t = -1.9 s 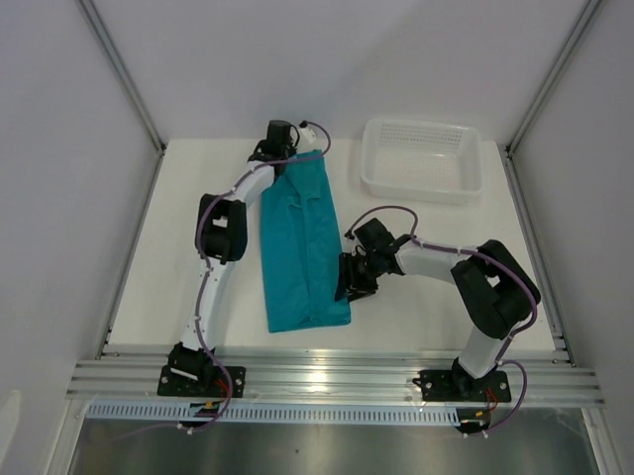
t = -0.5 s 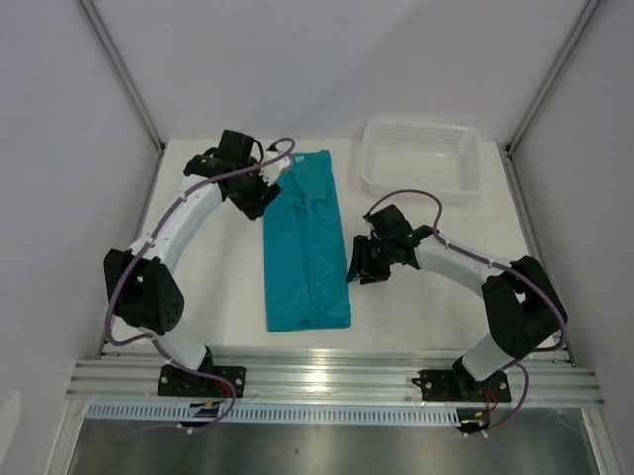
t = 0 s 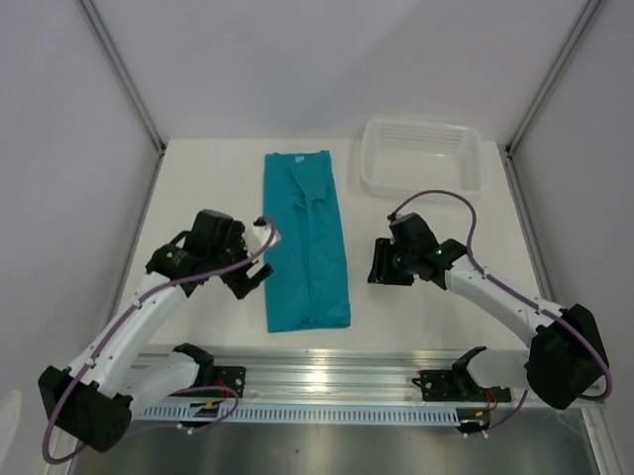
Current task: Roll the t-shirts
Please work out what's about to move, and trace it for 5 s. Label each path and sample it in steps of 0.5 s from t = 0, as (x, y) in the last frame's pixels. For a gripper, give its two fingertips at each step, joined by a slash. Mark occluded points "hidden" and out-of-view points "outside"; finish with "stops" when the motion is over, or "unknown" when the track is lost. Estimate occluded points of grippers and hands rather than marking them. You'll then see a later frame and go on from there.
teal t-shirt: (304, 244) (304, 244) (304, 244) (301, 245) (302, 251) (306, 260) stops
robot's left gripper: (240, 257)/(258, 284) (254, 287)/(258, 313) (274, 311)/(264, 336) (274, 322)/(271, 328) (272, 328)/(272, 328) (271, 337)/(271, 337) stops
robot's right gripper: (368, 280)/(382, 282) (351, 307)/(360, 307) (340, 316)/(349, 316) (334, 322)/(340, 322) (340, 333)/(340, 333) (338, 343)/(351, 341) (338, 346)/(349, 334) (345, 346)/(349, 328) (358, 361)/(354, 343) (344, 362)/(338, 345) (338, 355)/(337, 352)

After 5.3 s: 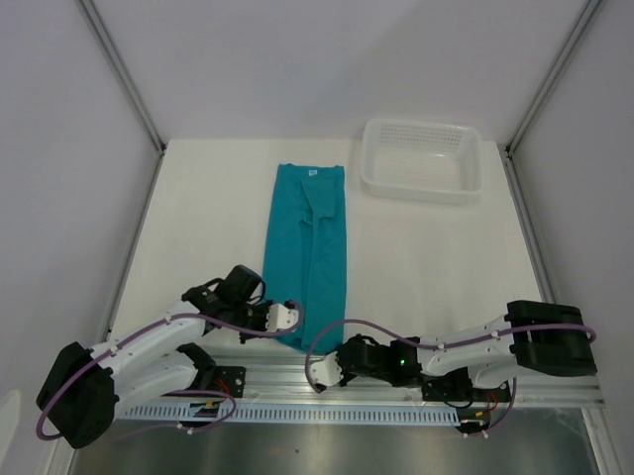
robot's left gripper: (272, 336)/(272, 336) (271, 328)/(271, 328) (271, 314)/(271, 314) (270, 309)/(270, 309) (269, 307)/(269, 308) (266, 297)/(269, 303) (269, 292)/(270, 294) (267, 318)/(267, 320) (264, 295)/(265, 297) (258, 281)/(261, 287) (258, 300)/(257, 318)
robot's right gripper: (336, 347)/(336, 347) (338, 328)/(338, 328) (336, 307)/(336, 307) (338, 300)/(341, 292) (317, 308)/(317, 308) (317, 313)/(317, 313) (320, 311)/(320, 311) (320, 311)/(320, 311) (321, 311)/(321, 311) (322, 306)/(324, 304) (328, 324)/(329, 318)

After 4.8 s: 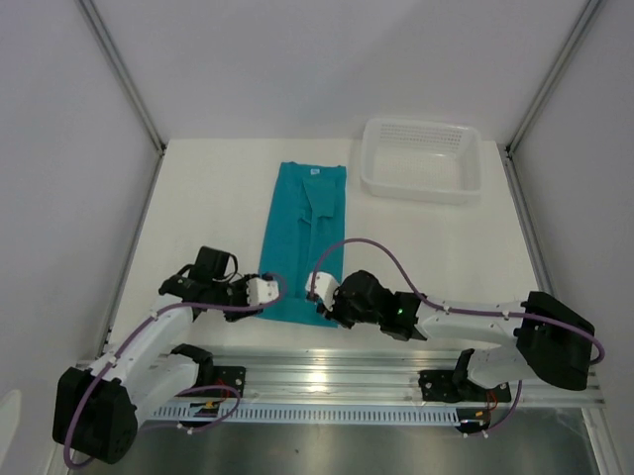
teal t-shirt: (304, 247) (304, 247) (304, 246) (304, 246) (303, 247) (303, 248) (302, 250) (302, 252) (301, 262) stops
robot's left gripper: (255, 299)/(256, 313) (263, 303)/(259, 320) (260, 302)/(256, 316) (256, 307)/(256, 308) (257, 313)/(257, 313) (259, 319)/(259, 319) (259, 320)/(259, 320) (258, 325)/(258, 325) (253, 337)/(253, 337) (256, 333)/(256, 333) (258, 318)/(258, 318)
robot's right gripper: (323, 313)/(325, 307) (335, 332)/(334, 326) (333, 331)/(333, 328) (335, 330)/(335, 330) (333, 334)/(332, 318) (332, 337)/(331, 324) (329, 329)/(328, 325) (333, 331)/(333, 331) (332, 344)/(332, 344) (333, 334)/(333, 334) (331, 318)/(331, 317)

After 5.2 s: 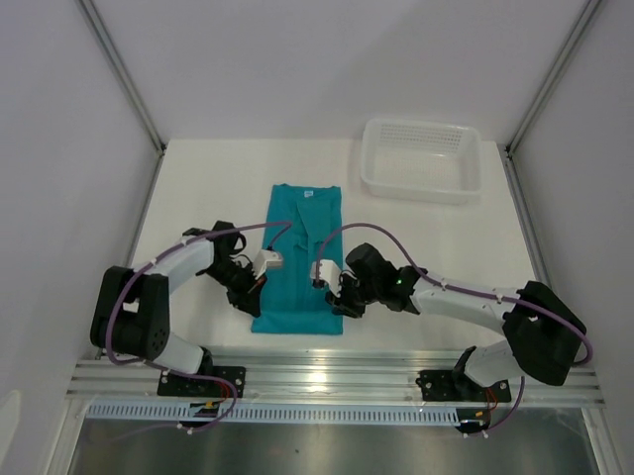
robot's left gripper: (259, 315)/(259, 315) (260, 312)/(260, 312) (260, 311)/(260, 312) (257, 292)/(260, 295) (258, 315)/(259, 318) (258, 318)/(260, 320) (256, 313)/(259, 316) (255, 291)/(261, 306) (260, 312)/(258, 335) (260, 302)/(259, 322) (257, 317)/(257, 317)
robot's right gripper: (333, 312)/(333, 307) (325, 303)/(326, 299) (305, 317)/(306, 315) (308, 314)/(309, 312) (308, 312)/(309, 311) (321, 310)/(322, 309) (334, 312)/(335, 311) (333, 311)/(334, 310) (331, 310)/(333, 308) (332, 310)/(333, 309) (337, 299)/(340, 295)

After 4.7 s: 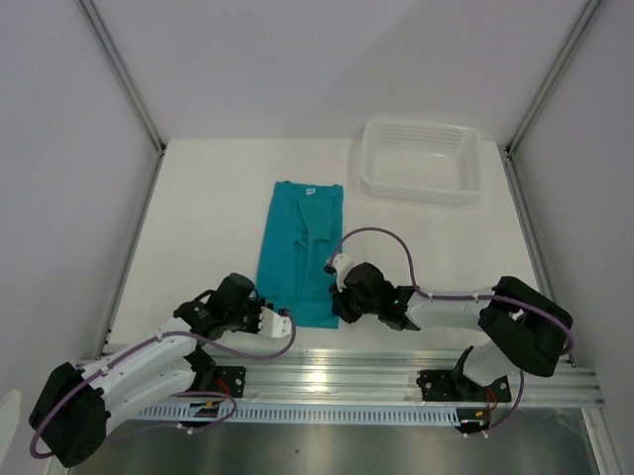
teal t-shirt: (302, 257) (302, 257) (301, 260) (300, 263) (300, 263) (300, 263) (300, 263) (300, 263) (300, 264) (300, 265) (302, 270)
robot's left gripper: (258, 310)/(258, 316) (258, 318)/(258, 318) (261, 326)/(261, 326) (262, 329)/(262, 329) (262, 329)/(262, 329) (262, 330)/(262, 330) (261, 330)/(261, 330) (261, 331)/(261, 331) (261, 332)/(261, 332) stops
robot's right gripper: (333, 310)/(334, 308) (338, 291)/(351, 275) (349, 276)/(372, 246) (342, 344)/(344, 309) (340, 347)/(340, 317) (335, 347)/(335, 320) (334, 331)/(335, 303) (338, 335)/(338, 308) (333, 342)/(332, 314) (334, 335)/(334, 322) (335, 335)/(335, 335)

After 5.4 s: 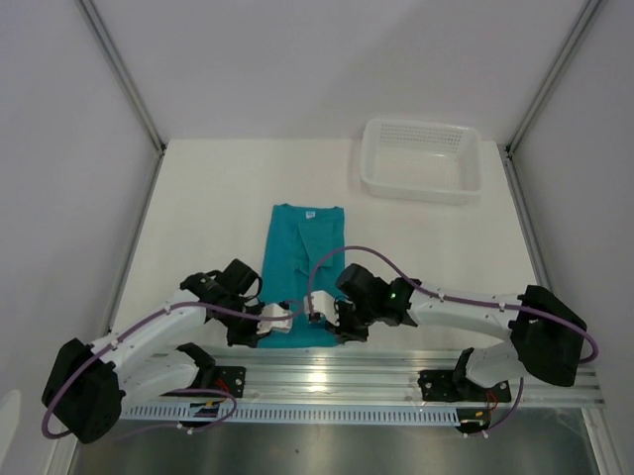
robot's left gripper: (256, 344)/(256, 345) (265, 321)/(263, 338) (263, 330)/(263, 330) (263, 326)/(263, 326) (266, 310)/(266, 310) (266, 310)/(266, 310) (266, 308)/(267, 310) (265, 299)/(268, 304) (264, 279)/(269, 293) (265, 306)/(265, 329) (268, 307)/(267, 326)
robot's right gripper: (337, 340)/(337, 340) (339, 330)/(339, 330) (340, 329)/(340, 329) (340, 328)/(340, 328) (341, 314)/(342, 311) (344, 283)/(351, 274) (311, 312)/(311, 311) (313, 307)/(314, 307) stops

